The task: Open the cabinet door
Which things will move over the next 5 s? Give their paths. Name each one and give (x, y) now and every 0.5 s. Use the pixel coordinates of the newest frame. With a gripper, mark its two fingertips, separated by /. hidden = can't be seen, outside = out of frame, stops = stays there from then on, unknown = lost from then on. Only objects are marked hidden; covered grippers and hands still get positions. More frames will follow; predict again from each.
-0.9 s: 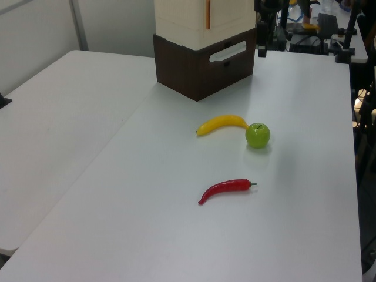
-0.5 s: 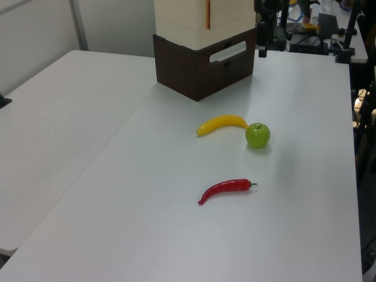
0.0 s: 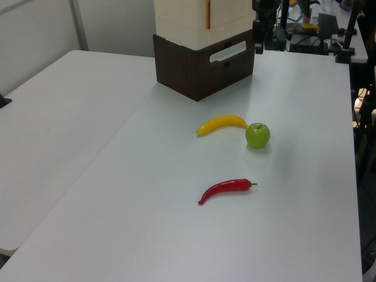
gripper: (269, 42)/(260, 54) (255, 23)/(239, 31) (238, 17)/(221, 23) (227, 12)/(210, 17) (220, 17)/(207, 21) (215, 20)/(209, 21) (212, 19)/(209, 20) (213, 20)/(211, 21) (219, 20)/(214, 22) (234, 8)/(215, 14) outside

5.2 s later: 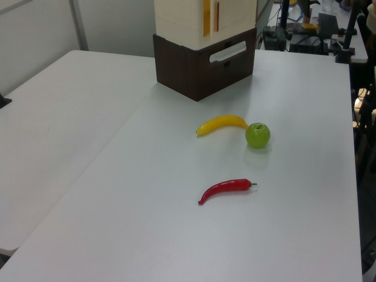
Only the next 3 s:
cream cabinet door with orange handle: (231, 14) (231, 14) (234, 14) (245, 15) (263, 15) (275, 13) (281, 12)
gripper: outside outside outside outside/(224, 0) outside/(242, 4) (250, 22)/(241, 33) (256, 51)/(248, 63)

